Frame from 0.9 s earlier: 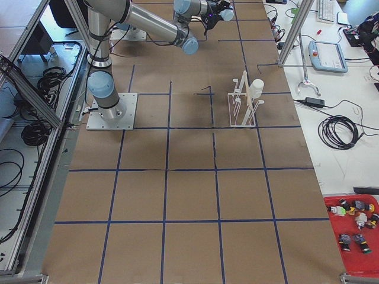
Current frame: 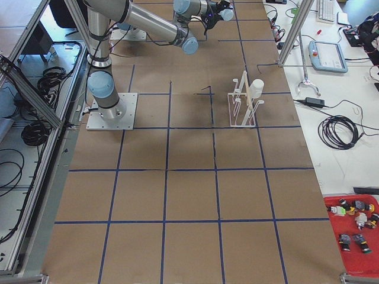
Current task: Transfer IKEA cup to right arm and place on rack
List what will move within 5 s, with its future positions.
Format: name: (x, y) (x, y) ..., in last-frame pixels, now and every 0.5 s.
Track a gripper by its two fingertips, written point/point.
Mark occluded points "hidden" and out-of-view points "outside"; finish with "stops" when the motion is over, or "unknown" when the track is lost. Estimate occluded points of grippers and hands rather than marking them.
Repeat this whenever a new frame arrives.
light blue cup: (227, 14) (232, 18) (242, 29) (251, 42) (257, 57) (264, 72) (269, 87) (271, 94) (268, 95) (262, 103) (259, 107)
robot's left gripper: (227, 4)/(214, 6) outside outside outside/(240, 5) outside/(229, 1) outside outside outside stops
robot's right gripper: (232, 10)/(225, 19) (236, 13)/(228, 22) (248, 23)/(241, 35) (255, 34)/(251, 48) (261, 50)/(262, 61) (270, 72)/(271, 82) (277, 88)/(278, 98) (275, 87)/(276, 97) (271, 90)/(272, 99) (268, 90)/(270, 100) (268, 87)/(270, 100)

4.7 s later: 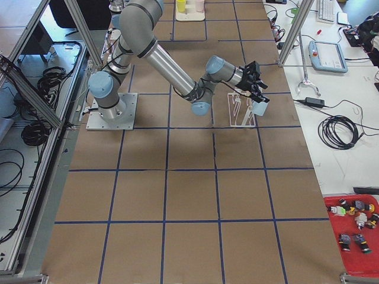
robot's right gripper: (268, 88)/(269, 101) (269, 83)/(271, 96) (267, 69)/(269, 82) (248, 52)/(250, 65) (223, 45)/(226, 58) (206, 41)/(206, 54) (201, 40)/(199, 52) (201, 36)/(200, 48) stops

